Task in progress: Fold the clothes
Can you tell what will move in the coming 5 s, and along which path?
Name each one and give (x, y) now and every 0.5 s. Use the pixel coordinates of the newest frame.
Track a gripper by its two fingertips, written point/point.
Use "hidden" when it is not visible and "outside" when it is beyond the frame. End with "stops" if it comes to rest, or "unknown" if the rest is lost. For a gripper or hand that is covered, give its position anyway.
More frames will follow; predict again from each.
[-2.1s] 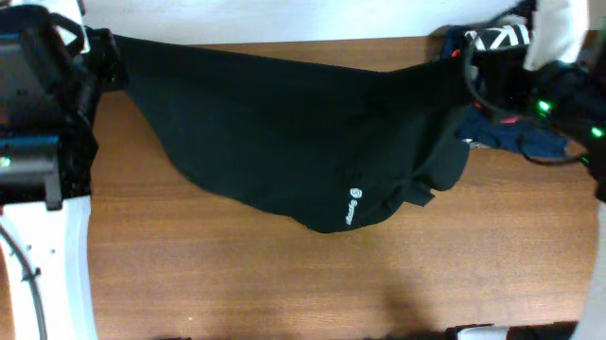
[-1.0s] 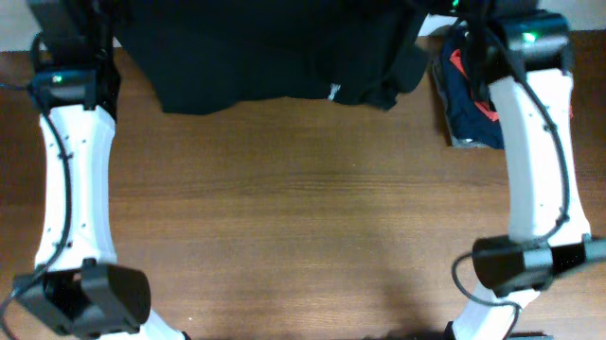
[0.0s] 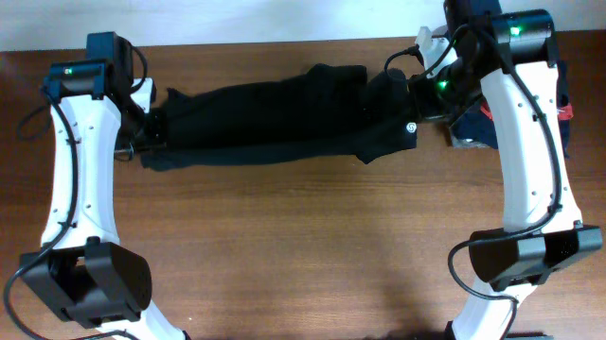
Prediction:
black T-shirt: (284, 121) (285, 138) (288, 155) (287, 155) (285, 148) (285, 144) stops
robot's left gripper: (153, 151)/(153, 151) (165, 189)/(165, 189) (175, 224)/(175, 224) (179, 221)/(179, 221) (173, 186)/(173, 186) (165, 172)/(165, 172) (131, 166)/(176, 152) (125, 91)/(167, 82) (146, 94)/(177, 88) (164, 103)/(190, 98) (181, 103)/(181, 103)
robot's right gripper: (413, 116)/(414, 116) (416, 179)/(416, 179) (420, 223)/(420, 223) (421, 195)/(421, 195) (410, 147)/(410, 147) (400, 136)/(400, 136) (389, 100)/(425, 99) (387, 63)/(424, 54) (376, 68)/(408, 58) (376, 71)/(407, 61) (379, 54)/(402, 46)

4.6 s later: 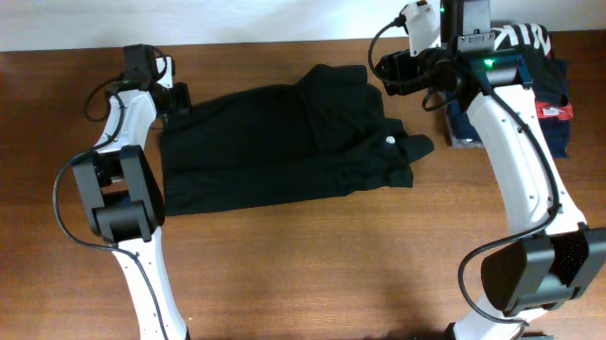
black T-shirt: (286, 144) (285, 143) (285, 143) (285, 143) (285, 143) (285, 141) (284, 139) (285, 148) (289, 156) stops
robot's left gripper: (170, 103)/(190, 100) (180, 101)/(180, 101) (182, 95)/(182, 95) (182, 95)/(182, 95) (181, 96)/(181, 96) (181, 96)/(181, 96) (160, 75)/(160, 75) (155, 95)/(155, 95) (157, 123)/(157, 123) (144, 142)/(165, 139) (146, 150)/(172, 146)
robot's right gripper: (377, 71)/(406, 61) (373, 50)/(396, 43) (354, 62)/(378, 58) (350, 67)/(371, 64) (350, 67)/(365, 66) (357, 67)/(357, 67) (369, 52)/(369, 52) (400, 87)/(401, 87) (405, 115)/(406, 115) (398, 123)/(415, 125) (394, 116)/(415, 117)

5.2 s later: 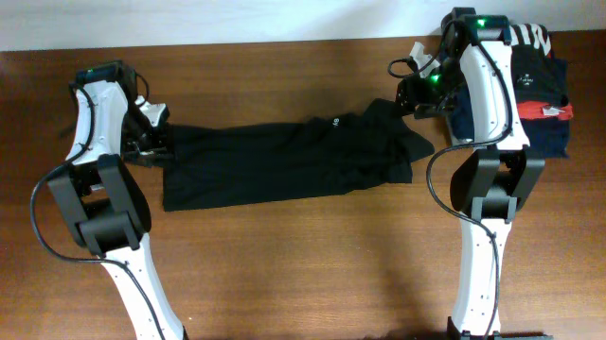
black T-shirt: (293, 159) (293, 159) (292, 157) (266, 157) (286, 155) (298, 155) stops
robot's left gripper: (154, 166)/(179, 162) (164, 169)/(181, 167) (177, 162)/(178, 162) (135, 148)/(136, 148) (223, 127)/(224, 127) (249, 132)/(282, 139) (226, 139)/(259, 145) (243, 145)/(243, 145) (261, 179)/(268, 180) (248, 140)/(286, 148) (209, 122)/(251, 126)
robot's right gripper: (393, 115)/(415, 116) (393, 115)/(415, 116) (393, 115)/(415, 117) (393, 116)/(415, 117) (391, 116)/(413, 118) (392, 118)/(413, 120) (392, 119)/(414, 121) (392, 120)/(414, 122) (392, 119)/(414, 121) (383, 126)/(405, 128) (372, 153)/(394, 155)

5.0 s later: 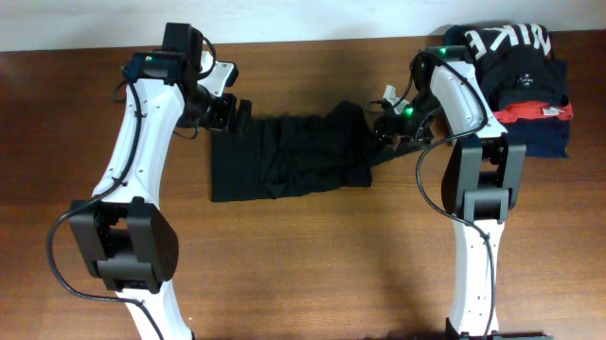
black T-shirt: (298, 156) (299, 155) (326, 151) (292, 154) (281, 159) (278, 160) (275, 159) (272, 159) (272, 159) (290, 153) (319, 144)
robot's left gripper: (209, 122)/(251, 126) (198, 122)/(242, 129) (197, 122)/(240, 128) (152, 109)/(197, 105) (98, 123)/(142, 108) stops
robot's right gripper: (372, 153)/(394, 155) (387, 146)/(388, 146) (412, 122)/(413, 122) (288, 122)/(288, 122) (234, 147)/(234, 146) (212, 162)/(212, 162) (203, 188)/(226, 160) (309, 152)/(309, 152) (298, 182)/(298, 182) (304, 181)/(304, 181) (379, 112)/(386, 109)

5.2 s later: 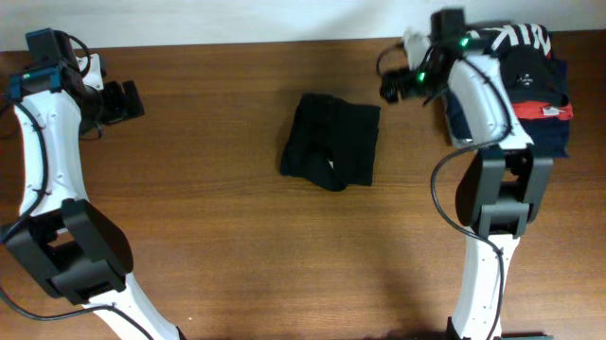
black T-shirt: (331, 141) (331, 141) (331, 141) (335, 141) (333, 141) (332, 142) (332, 142) (349, 135) (355, 134) (357, 134) (345, 129)
robot's right gripper: (379, 87)/(414, 81) (317, 143)/(352, 134) (329, 169)/(347, 163) (387, 153)/(388, 153) (370, 161)/(370, 161) (358, 171)/(382, 168) (351, 175)/(360, 174) (381, 143)/(391, 141) (360, 111)/(396, 122) (361, 139)/(393, 164) (327, 154)/(342, 165)

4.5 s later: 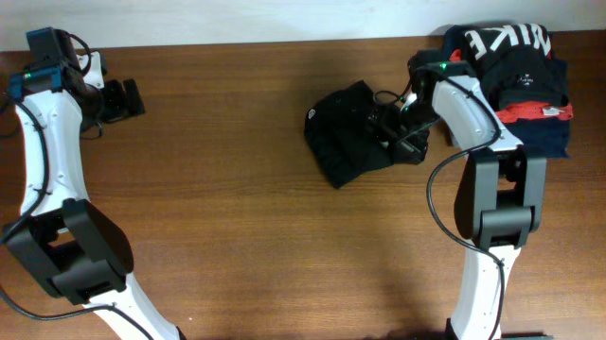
black T-shirt: (358, 134) (346, 130) (342, 123) (387, 92) (438, 13) (488, 5) (508, 19) (506, 49) (505, 50) stops
robot's right gripper: (362, 137)/(394, 162) (325, 152)/(343, 165) (354, 156)/(355, 156) (396, 82)/(396, 82) outside outside (519, 4)/(519, 4) (517, 74)/(538, 77) (570, 19)/(587, 17) (509, 28)/(523, 25) (492, 51)/(517, 49)

